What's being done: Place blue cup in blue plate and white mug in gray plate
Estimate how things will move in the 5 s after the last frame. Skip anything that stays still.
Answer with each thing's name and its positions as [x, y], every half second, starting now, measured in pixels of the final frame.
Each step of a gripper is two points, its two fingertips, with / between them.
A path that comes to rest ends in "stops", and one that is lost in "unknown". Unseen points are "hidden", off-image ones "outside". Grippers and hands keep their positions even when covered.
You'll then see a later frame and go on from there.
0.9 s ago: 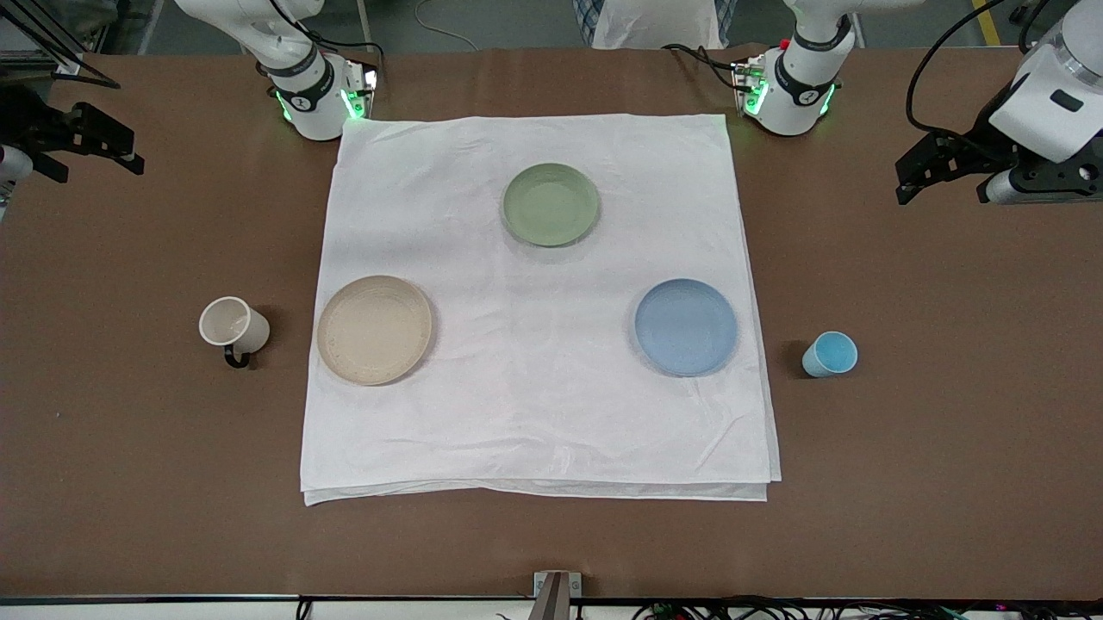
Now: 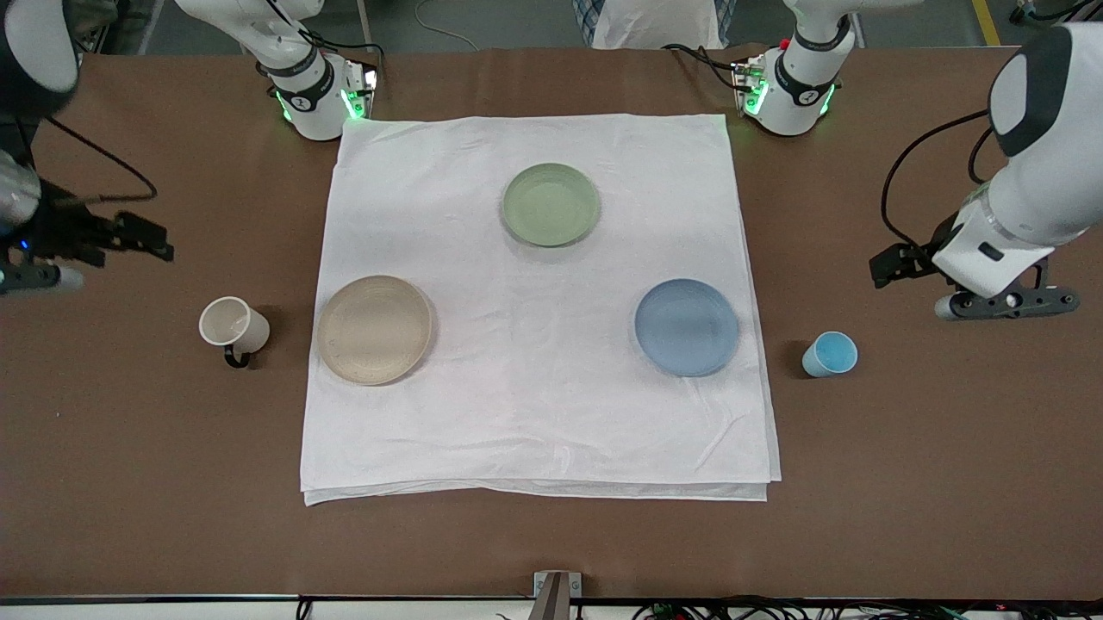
white mug with black handle: [234, 327] [234, 327] [234, 327] [242, 320] [293, 309] [349, 307] [364, 310] stops
blue cup: [829, 355] [829, 355] [829, 355] [827, 356] [806, 348] [745, 328] [711, 320] stops
robot's left gripper: [878, 282]/[943, 279] [857, 338]/[909, 332] [836, 359]/[872, 354] [832, 357]/[850, 354] [840, 354]/[841, 354] [750, 321]/[752, 320] [717, 317]/[726, 314] [747, 351]/[789, 333] [877, 313]/[938, 297] [911, 231]/[985, 223] [924, 191]/[999, 190]
robot's right gripper: [107, 261]/[170, 255] [182, 362]/[231, 362] [213, 354]/[245, 353] [235, 351]/[244, 351] [275, 333]/[284, 335] [352, 332]/[361, 334] [332, 331]/[364, 336] [191, 286]/[249, 287] [103, 278]/[165, 277] [96, 269]/[160, 267] [90, 231]/[155, 229]

